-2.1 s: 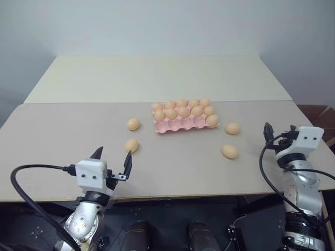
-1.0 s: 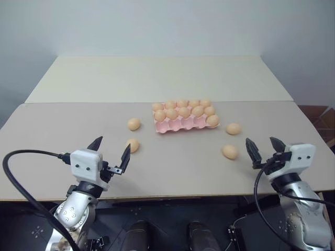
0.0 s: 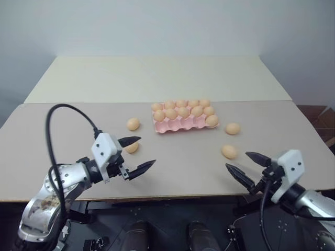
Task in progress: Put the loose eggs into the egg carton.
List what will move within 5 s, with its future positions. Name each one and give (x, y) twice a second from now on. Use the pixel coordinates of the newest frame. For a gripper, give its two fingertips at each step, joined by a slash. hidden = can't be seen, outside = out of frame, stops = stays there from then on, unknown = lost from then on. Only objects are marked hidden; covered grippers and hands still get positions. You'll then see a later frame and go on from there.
light brown egg: (230, 152) (230, 152) (222, 142) (212, 130) (203, 118) (201, 120) (201, 120) (201, 120) (201, 120) (201, 120) hidden
light brown egg: (233, 129) (233, 129) hidden hidden hidden hidden (233, 129) (233, 129) (234, 122) (223, 117) (188, 121)
left gripper: (141, 138)/(156, 160) (160, 143)/(169, 168) (158, 142)/(168, 166) (155, 139)/(167, 162) (152, 137)/(165, 158) (153, 136)/(166, 157) (165, 135)/(177, 159) (171, 138)/(181, 162) (162, 139)/(173, 162) (152, 139)/(164, 161) (148, 140)/(160, 161)
right gripper: (226, 164)/(245, 153) (226, 152)/(245, 143) (215, 143)/(232, 136) (204, 129)/(220, 124) (194, 116)/(207, 111) (195, 112)/(215, 105) (226, 115)/(247, 115) (222, 123)/(240, 120) (222, 118)/(239, 116) (211, 114)/(228, 112) (176, 118)/(193, 114)

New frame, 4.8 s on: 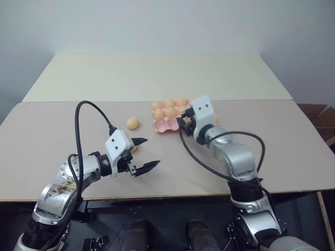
light brown egg: (132, 145) (132, 145) (132, 145) (134, 145) (135, 144) (142, 140) (157, 133) (172, 127) (178, 124) stops
left gripper: (148, 140)/(160, 161) (148, 141)/(161, 162) (132, 149)/(149, 165) (130, 145)/(146, 155) (129, 141)/(143, 146) (134, 134)/(148, 138) (147, 125)/(163, 129) (159, 116)/(178, 120) (142, 119)/(166, 122) (117, 129)/(140, 131) (127, 121)/(145, 123)
right gripper: (178, 118)/(194, 115) (173, 117)/(192, 113) (188, 144)/(206, 130) (189, 152)/(205, 135) (190, 161)/(203, 140) (190, 163)/(203, 141) (190, 161)/(204, 140) (190, 159)/(205, 138) (190, 159)/(204, 139) (185, 159)/(198, 138) (178, 157)/(192, 136)

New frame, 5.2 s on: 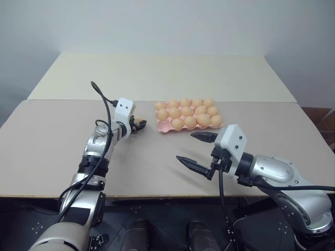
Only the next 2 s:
light brown egg: (137, 122) (146, 120) (166, 118) (166, 122) (165, 124)
left gripper: (131, 118)/(147, 120) (140, 116)/(154, 120) (161, 115)/(174, 119) (138, 124)/(157, 127) (110, 134)/(135, 136)
right gripper: (176, 156)/(190, 135) (178, 155)/(192, 135) (181, 151)/(198, 133) (195, 143)/(214, 130) (212, 133)/(235, 127)

